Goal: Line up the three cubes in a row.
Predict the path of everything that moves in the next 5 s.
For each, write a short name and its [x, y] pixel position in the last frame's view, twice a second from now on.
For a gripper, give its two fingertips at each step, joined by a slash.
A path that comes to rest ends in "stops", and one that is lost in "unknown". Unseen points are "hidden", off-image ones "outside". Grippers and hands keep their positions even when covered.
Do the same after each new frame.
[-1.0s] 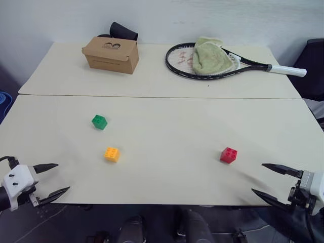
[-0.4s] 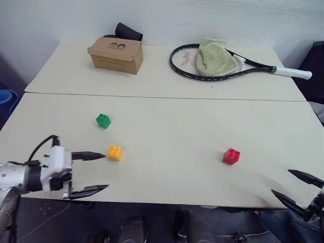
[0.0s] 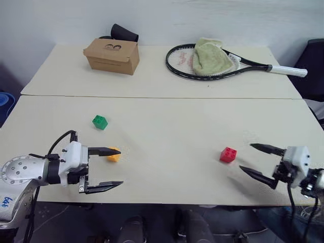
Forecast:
red cube: [228, 155] [228, 155] [202, 150] [191, 150] [192, 150] stops
green cube: [100, 122] [100, 122] [98, 123] [96, 123] [98, 122] [107, 123] [126, 127] [145, 130] [165, 147] [165, 149] [165, 151]
left gripper: [121, 152]/[124, 182] [124, 154]/[126, 183] [120, 155]/[124, 184] [116, 155]/[120, 183] [54, 151]/[72, 165] [47, 143]/[67, 148] [91, 136]/[105, 144] [136, 129]/[142, 140] [162, 137]/[165, 153] [152, 130]/[154, 149] [141, 122]/[144, 146]
right gripper: [250, 144]/[239, 166] [227, 145]/[223, 160] [201, 142]/[199, 155] [183, 144]/[185, 160] [211, 121]/[207, 145] [231, 120]/[221, 143] [230, 124]/[221, 149] [230, 127]/[222, 155] [228, 132]/[222, 161] [226, 133]/[221, 162] [224, 135]/[219, 163]

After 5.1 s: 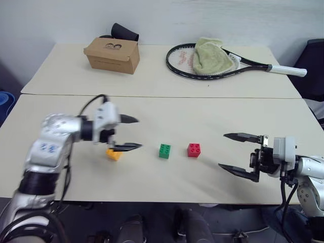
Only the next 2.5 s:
yellow cube: [114, 153] [117, 151] [114, 152] [122, 151] [129, 150] [136, 149]
left gripper: [139, 121]/[142, 145] [49, 155]/[67, 170] [103, 143]/[122, 152] [115, 144]/[128, 154] [126, 143]/[132, 154] [137, 142]/[136, 154]
right gripper: [223, 135]/[218, 164] [208, 134]/[205, 162] [209, 134]/[207, 162] [213, 138]/[210, 166] [217, 143]/[213, 171] [222, 148]/[217, 176]

